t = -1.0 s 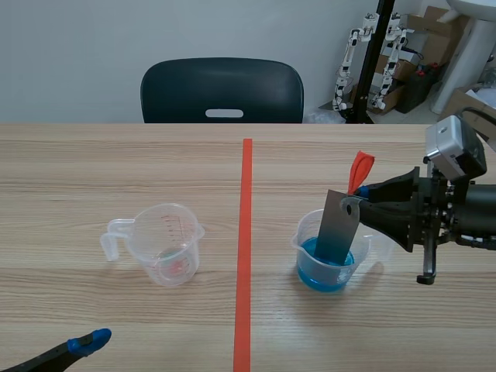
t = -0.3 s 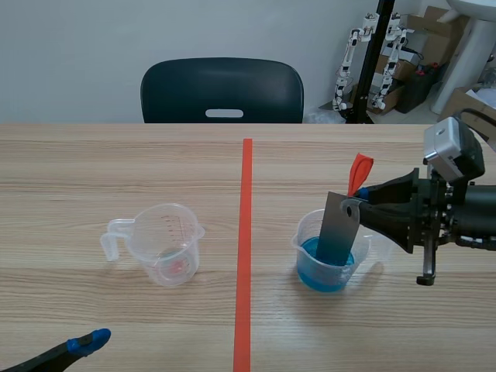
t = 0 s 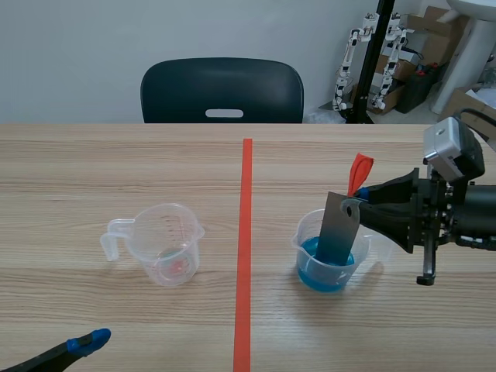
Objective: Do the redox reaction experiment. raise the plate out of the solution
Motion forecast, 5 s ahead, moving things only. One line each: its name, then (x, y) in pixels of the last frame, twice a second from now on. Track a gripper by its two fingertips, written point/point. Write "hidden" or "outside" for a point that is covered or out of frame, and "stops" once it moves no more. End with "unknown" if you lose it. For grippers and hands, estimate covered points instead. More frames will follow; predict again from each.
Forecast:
metal plate with red strap: (337, 230) (337, 231) (343, 222) (368, 180) (386, 146) (393, 122) (397, 107) (401, 111) stops
robot's left gripper: (109, 346)/outside (38, 370)/outside outside outside outside (95, 143)/(95, 143) (204, 131)/(204, 131) (272, 132)/(272, 132) (306, 123)/(306, 123) (318, 153)/(318, 153) (314, 175)/(314, 175)
robot's right gripper: (350, 200)/(350, 199) (350, 201)/(350, 201) (356, 192)/(356, 191) (386, 149)/(386, 148) (420, 94)/(420, 94) (422, 61)/(422, 61) (428, 47)/(428, 47) stops

